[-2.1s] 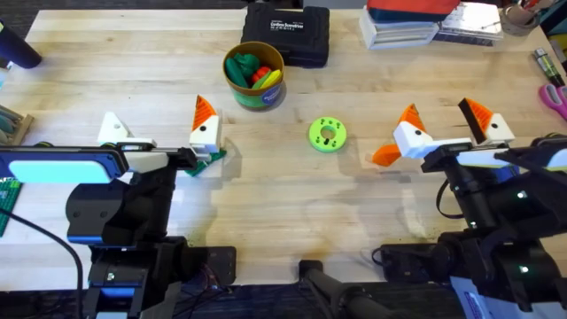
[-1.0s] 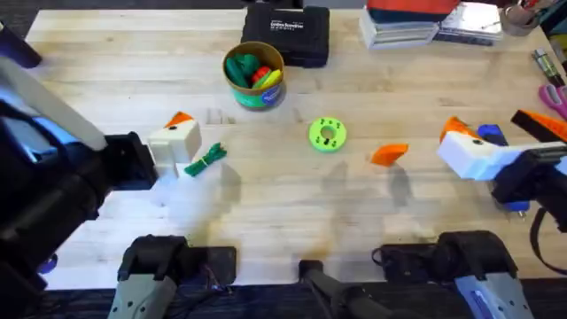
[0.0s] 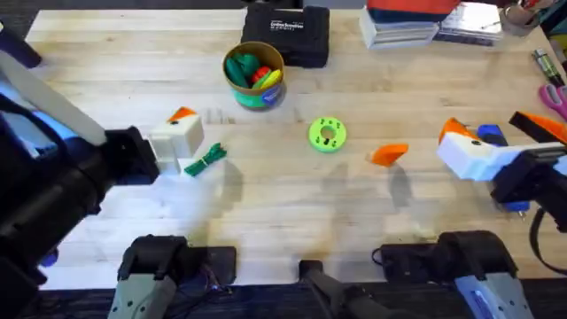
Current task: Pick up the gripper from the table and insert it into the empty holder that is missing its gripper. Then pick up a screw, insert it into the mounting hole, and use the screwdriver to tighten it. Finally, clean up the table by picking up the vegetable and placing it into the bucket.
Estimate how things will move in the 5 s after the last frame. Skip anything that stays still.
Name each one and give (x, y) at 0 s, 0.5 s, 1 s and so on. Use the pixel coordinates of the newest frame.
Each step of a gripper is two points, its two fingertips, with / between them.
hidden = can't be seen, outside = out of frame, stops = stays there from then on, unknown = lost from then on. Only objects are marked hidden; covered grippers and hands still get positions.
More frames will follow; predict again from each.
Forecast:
orange gripper finger: (389, 154) (389, 154) (389, 154) (389, 154) (389, 154) (389, 154) (389, 154) (389, 154) (388, 153) (352, 135) (316, 117)
left gripper: (78, 120)/(183, 106) (121, 86)/(225, 91) (212, 112)/(287, 146) (230, 120)/(302, 163) stops
right gripper: (452, 118)/(514, 113) (452, 118)/(514, 113) (452, 118)/(514, 113) (452, 118)/(514, 113) (446, 120)/(507, 112) (418, 136)/(473, 118) (393, 161)/(424, 124) (387, 164)/(403, 133) (389, 156)/(394, 146) (351, 136)/(357, 134) (314, 116)/(320, 121)

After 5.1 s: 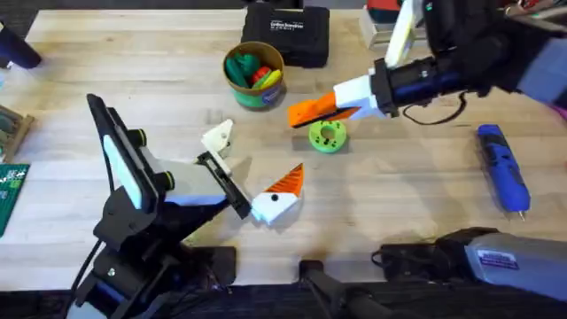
orange gripper finger: (309, 113) (278, 123) (256, 129) (247, 127) (241, 125) (235, 126) (228, 127) (227, 127) (233, 132) (235, 133) (245, 136)
left gripper: (230, 120)/(302, 163) (230, 120)/(302, 163) (230, 119)/(301, 162) (227, 118)/(299, 159) (224, 117)/(297, 155) (220, 116)/(294, 151) (216, 115)/(291, 148) (215, 114)/(291, 147) (224, 117)/(298, 157) (228, 118)/(300, 160) (234, 121)/(305, 168)
right gripper: (307, 112)/(313, 119) (283, 119)/(291, 128) (265, 122)/(274, 133) (257, 119)/(266, 132) (249, 116)/(258, 129) (240, 116)/(248, 129) (230, 116)/(239, 129) (227, 116)/(237, 130) (235, 122)/(245, 135) (237, 123)/(247, 136) (240, 124)/(250, 136)

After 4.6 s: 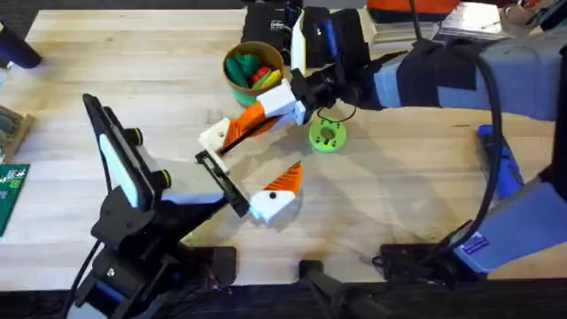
orange gripper finger: (236, 133) (247, 137) (252, 140) (252, 140) (252, 140) (249, 139) (242, 137) (235, 134) (230, 131) stops
left gripper: (228, 118)/(300, 160) (236, 122)/(306, 170) (241, 124)/(310, 176) (242, 124)/(310, 177) (242, 124)/(310, 177) (240, 123)/(308, 174) (234, 121)/(304, 167) (227, 118)/(299, 158) (219, 116)/(294, 150) stops
right gripper: (237, 123)/(247, 136) (240, 125)/(250, 136) (243, 120)/(256, 137) (249, 124)/(258, 135) (251, 126)/(258, 135) (248, 125)/(255, 134) (243, 122)/(250, 132) (235, 118)/(244, 129) (229, 118)/(238, 129) stops

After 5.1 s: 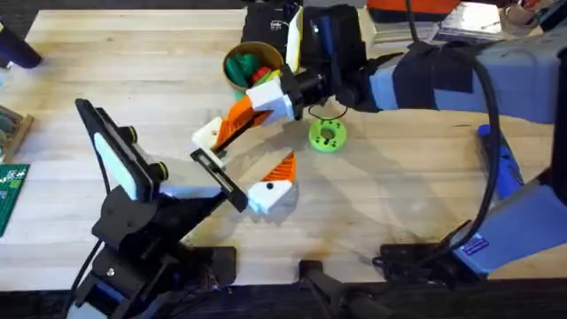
orange gripper finger: (229, 130) (236, 135) (245, 140) (252, 143) stops
left gripper: (219, 117)/(293, 150) (227, 119)/(300, 159) (237, 122)/(307, 171) (243, 125)/(311, 179) (243, 125)/(311, 180) (244, 125)/(311, 180) (244, 126)/(311, 180) (244, 126)/(311, 180) (243, 125)/(311, 179) (242, 124)/(310, 178) (254, 128)/(310, 179)
right gripper: (228, 118)/(237, 129) (230, 117)/(239, 129) (233, 113)/(245, 130) (242, 112)/(255, 134) (257, 119)/(265, 143) (259, 131)/(265, 148) (255, 140)/(261, 149) (254, 140)/(260, 149) (251, 140)/(257, 149) (247, 141)/(253, 148) (245, 135)/(253, 145)

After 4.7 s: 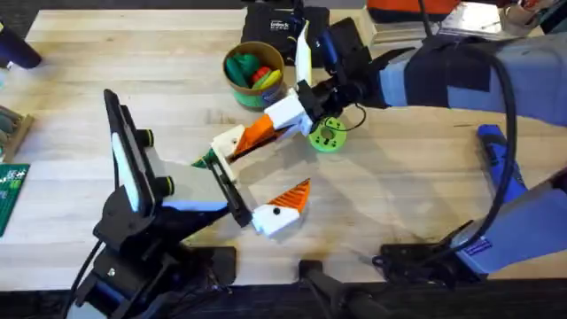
left gripper: (242, 124)/(310, 178) (265, 132)/(311, 179) (277, 136)/(311, 180) stops
right gripper: (245, 141)/(252, 148) (245, 130)/(255, 142) (263, 128)/(277, 127) (298, 139)/(316, 106) (296, 159)/(303, 107) (301, 159)/(303, 112) (314, 162)/(302, 123) (313, 158)/(316, 133) (319, 146)/(324, 133) (321, 144)/(326, 135) (323, 146)/(328, 138)

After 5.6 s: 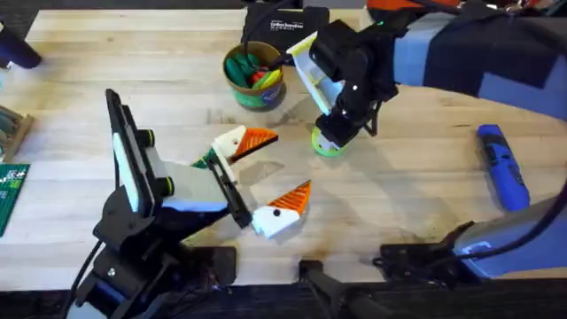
right gripper: (328, 144)/(330, 141) (320, 90)/(323, 88) (271, 113)/(275, 110) (243, 135)/(248, 133) (238, 142)/(242, 140) (237, 144)/(241, 142) (235, 144)/(239, 141) (235, 144)/(240, 141) (235, 144)/(240, 141) (233, 145)/(237, 143) (231, 147)/(236, 144)

